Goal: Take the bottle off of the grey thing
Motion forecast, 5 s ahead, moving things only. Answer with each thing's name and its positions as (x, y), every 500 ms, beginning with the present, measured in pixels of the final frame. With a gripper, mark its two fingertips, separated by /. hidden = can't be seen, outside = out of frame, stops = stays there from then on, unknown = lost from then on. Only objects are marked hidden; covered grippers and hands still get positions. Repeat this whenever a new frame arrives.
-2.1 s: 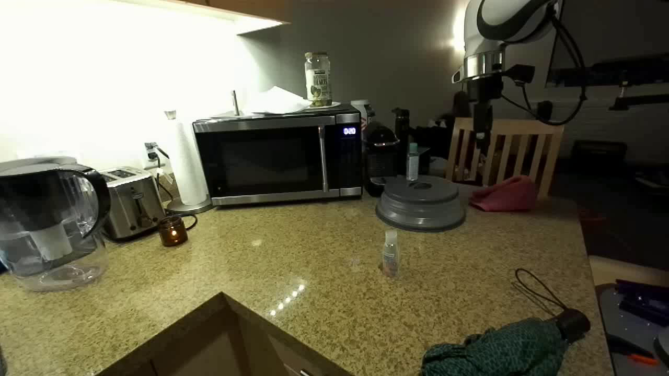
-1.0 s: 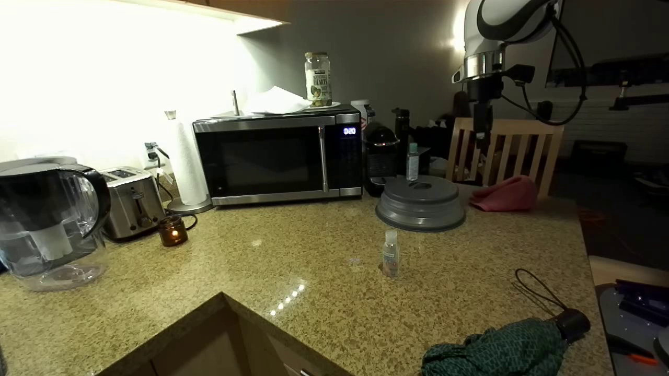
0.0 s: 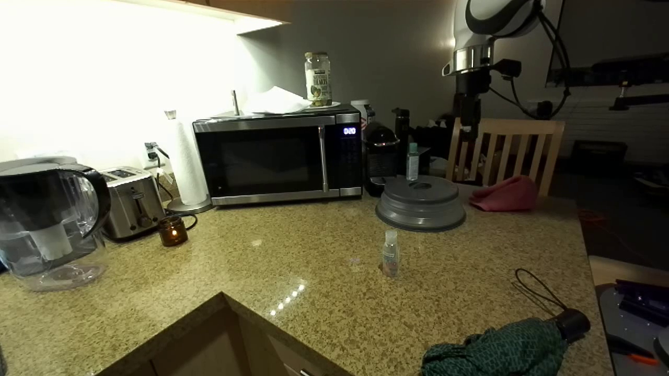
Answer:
gripper: (474, 138)/(469, 142) (441, 134)/(433, 137) (427, 133)/(418, 137) (424, 136)/(414, 141) (420, 139)/(410, 143) (419, 138)/(408, 141) (416, 139)/(405, 142) (416, 140)/(405, 143) (420, 144)/(409, 147) (421, 149)/(410, 152) (421, 154)/(410, 157)

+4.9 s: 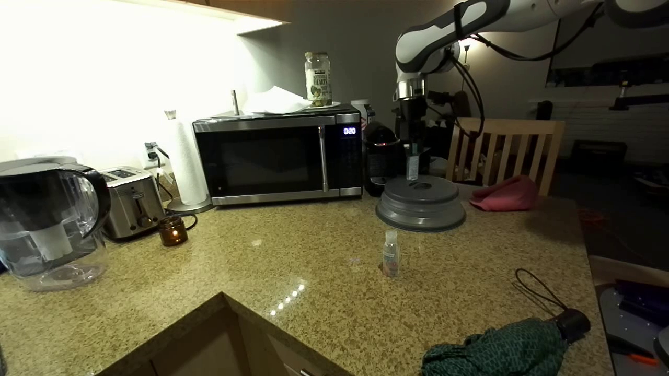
small clear bottle with green cap: (413, 164) (412, 164) (411, 163) (408, 160) (402, 147) (395, 143) (387, 143) (379, 143) (367, 149) (357, 158) (348, 169)
gripper: (421, 153)/(410, 157) (419, 158)/(413, 160) (417, 160)/(414, 161) (416, 158)/(412, 159) (410, 144)/(406, 145) (401, 136)/(398, 137) (394, 134)/(392, 135) (385, 138)/(384, 139) (373, 144)/(373, 145) (365, 152)/(364, 154) (354, 163)/(353, 165)

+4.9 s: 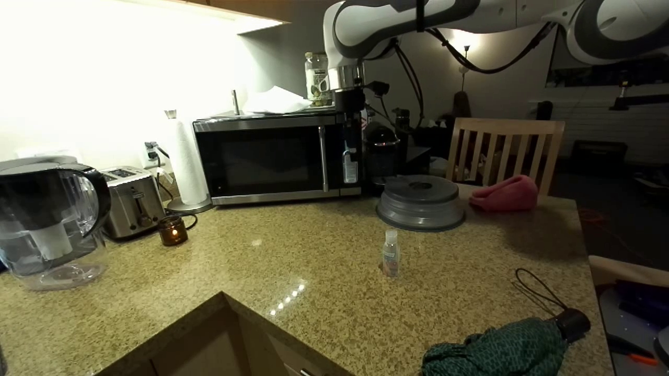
small clear bottle with green cap: (350, 164) (341, 182) (337, 193) (335, 199) (336, 202) stops
gripper: (357, 159)/(356, 161) (347, 177)/(346, 180) (343, 189)/(342, 192) (341, 193)/(340, 196) (342, 196)/(340, 200) (343, 193)/(340, 201) (343, 187)/(338, 197) (350, 164)/(344, 173) (376, 152)/(372, 159) (402, 151)/(398, 157) (431, 141)/(427, 146)

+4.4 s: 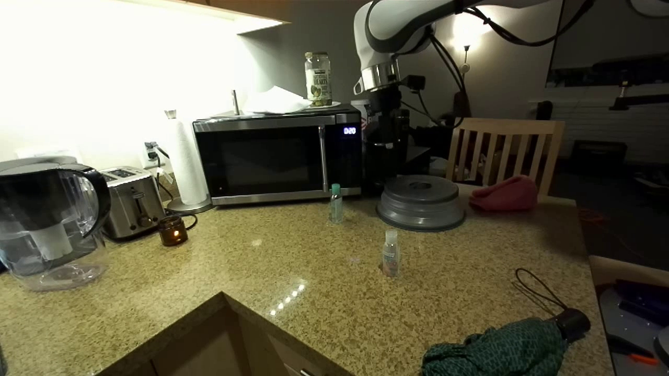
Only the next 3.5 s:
gripper: (397, 152)/(393, 158) (425, 143)/(422, 148) (450, 140)/(448, 144) (474, 143)/(474, 148) (498, 150)/(501, 155) (512, 157)/(520, 162) (509, 156)/(519, 161) (476, 145)/(481, 152)

